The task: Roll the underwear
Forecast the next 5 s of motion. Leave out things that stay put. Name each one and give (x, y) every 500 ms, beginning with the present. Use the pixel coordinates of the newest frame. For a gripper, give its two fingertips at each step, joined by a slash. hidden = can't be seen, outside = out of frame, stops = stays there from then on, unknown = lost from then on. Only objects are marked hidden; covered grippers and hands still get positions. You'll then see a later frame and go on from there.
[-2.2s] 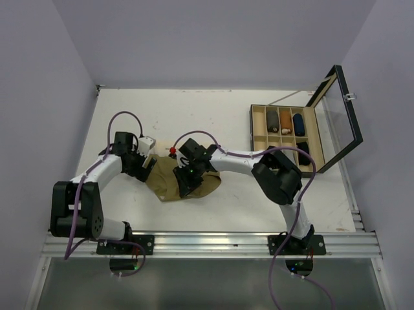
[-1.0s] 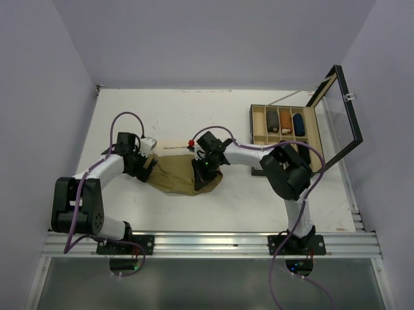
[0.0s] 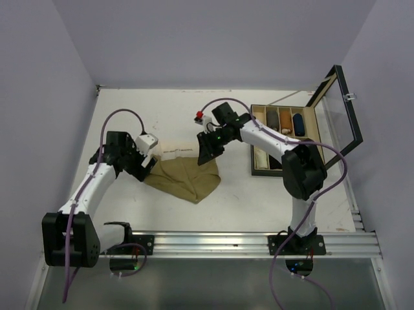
olive underwear with cream waistband: (184, 169) (184, 169) (184, 169) (184, 169) (184, 170) (188, 169) (189, 168) (189, 167) (189, 159) (187, 143) (188, 142)
robot's left gripper: (132, 160)/(149, 173) (138, 149)/(151, 152) (135, 146)/(150, 148) (135, 146)/(150, 148) (137, 158)/(151, 163) (147, 141)/(155, 143) (159, 138)/(164, 138) (164, 139)/(164, 139) (151, 133)/(151, 133) (151, 116)/(151, 116) (139, 115)/(139, 115)
robot's right gripper: (199, 164)/(202, 162) (212, 141)/(219, 139) (211, 145)/(215, 144) (213, 145)/(213, 145) (214, 146)/(214, 146) (218, 145)/(219, 145) (217, 147)/(217, 147) (217, 148)/(217, 148) (225, 135)/(226, 135) (218, 121)/(219, 121) (236, 112)/(236, 112)

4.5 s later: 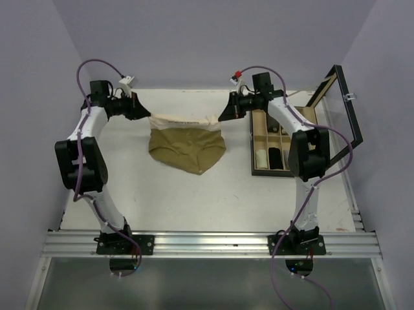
olive underwear with cream waistband: (187, 141) (188, 142) (185, 146) (182, 146) (181, 142) (180, 141) (182, 150) (185, 165) (187, 175) (189, 177) (190, 178)
robot's left gripper: (150, 114)/(150, 114) (138, 117)/(138, 117) (141, 125)/(141, 125) (132, 99)/(144, 103) (134, 117)/(145, 122) (138, 142)/(149, 145) (141, 147)/(151, 151) (140, 144)/(150, 148) (146, 152)/(153, 156) (161, 162)/(164, 164) (160, 161)/(163, 163)
robot's right gripper: (219, 120)/(219, 120) (237, 113)/(237, 113) (227, 120)/(227, 119) (210, 103)/(223, 98) (207, 135)/(210, 133) (202, 175)/(203, 174) (198, 146)/(199, 145) (196, 158)/(197, 158) (179, 180)/(181, 178) (202, 140)/(203, 140) (197, 164)/(198, 163)

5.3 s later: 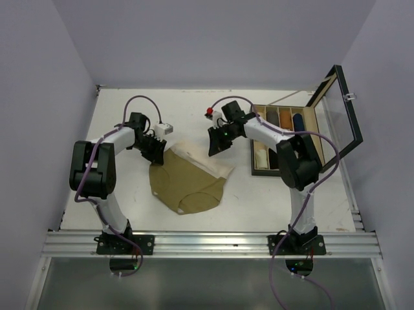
olive underwear with cream waistband: (190, 178) (190, 178) (190, 177) (192, 173) (191, 174) (191, 174) (186, 163) (185, 158) (188, 160) (192, 165) (190, 172)
robot's left gripper: (160, 162)/(163, 163) (160, 162)/(163, 163) (160, 162)/(163, 163) (160, 162)/(163, 164) (163, 153)/(168, 157) (177, 134)/(179, 135) (182, 129)/(183, 129) (171, 117)/(177, 123) (193, 168)/(194, 175) (189, 183)/(189, 189) (175, 194)/(172, 205)
robot's right gripper: (209, 155)/(210, 155) (201, 156)/(202, 156) (200, 162)/(201, 162) (212, 156)/(213, 156) (212, 154)/(214, 153) (224, 164)/(226, 163) (228, 168)/(229, 168) (214, 153)/(216, 152) (213, 150)/(214, 150) (222, 168)/(223, 168) (219, 177)/(220, 176)

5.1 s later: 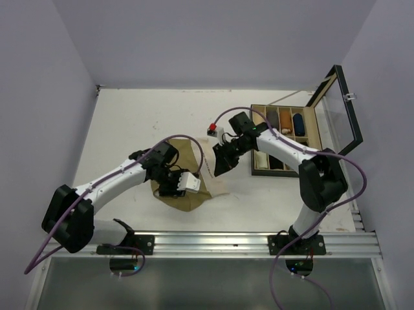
robot's left gripper: (180, 187)/(178, 198) (176, 200)/(174, 209) (175, 201)/(173, 208) (173, 200)/(170, 210) (173, 201)/(171, 210) (173, 200)/(170, 209) (171, 200)/(168, 209) (171, 199)/(169, 209) (171, 199)/(168, 208) (170, 197)/(168, 207) (162, 168)/(162, 181)
robot's right gripper: (215, 175)/(215, 174) (211, 184)/(213, 183) (221, 178)/(222, 178) (211, 170)/(214, 168) (204, 164)/(207, 163) (205, 146)/(208, 145) (206, 136)/(210, 132) (204, 143)/(207, 138) (206, 141)/(207, 140) (208, 132)/(208, 132) (208, 144)/(209, 142)

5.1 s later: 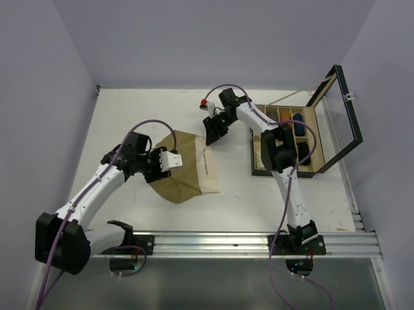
robot's left gripper: (162, 163)/(164, 177) (170, 161)/(175, 167) (170, 165)/(176, 170) (167, 171)/(170, 178) (164, 194)/(165, 199) (175, 135)/(180, 145) (171, 115)/(177, 122) (175, 130)/(180, 135) (160, 157)/(164, 161) (161, 160)/(164, 164) (160, 161)/(163, 164)
robot's right gripper: (207, 145)/(211, 142) (216, 144)/(217, 143) (212, 189)/(214, 189) (208, 187)/(209, 186) (209, 191)/(209, 190) (208, 146)/(213, 139) (211, 137)/(216, 131) (211, 141)/(215, 136) (211, 144)/(217, 139) (213, 147)/(220, 141) (214, 147)/(220, 141)

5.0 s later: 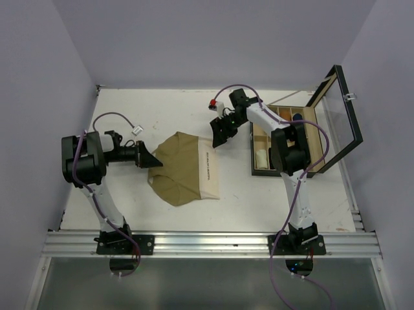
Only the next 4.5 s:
olive underwear with cream waistband: (184, 169) (184, 169) (183, 168) (182, 168) (182, 168) (182, 167) (182, 164) (181, 160) (181, 157) (181, 165)
robot's left gripper: (160, 161)/(163, 164) (157, 158)/(161, 163) (159, 165)/(162, 167) (149, 125)/(157, 136) (165, 107)/(172, 119) (177, 119)/(183, 129) (178, 129)/(181, 134) (181, 130)/(181, 130) (178, 126)/(178, 126) (171, 139)/(171, 139)
robot's right gripper: (214, 147)/(220, 141) (214, 147)/(221, 141) (214, 147)/(221, 141) (214, 137)/(220, 130) (214, 135)/(218, 129) (211, 141)/(215, 134) (209, 140)/(211, 137) (210, 137)/(210, 137) (209, 128)/(209, 128) (208, 147)/(208, 147)

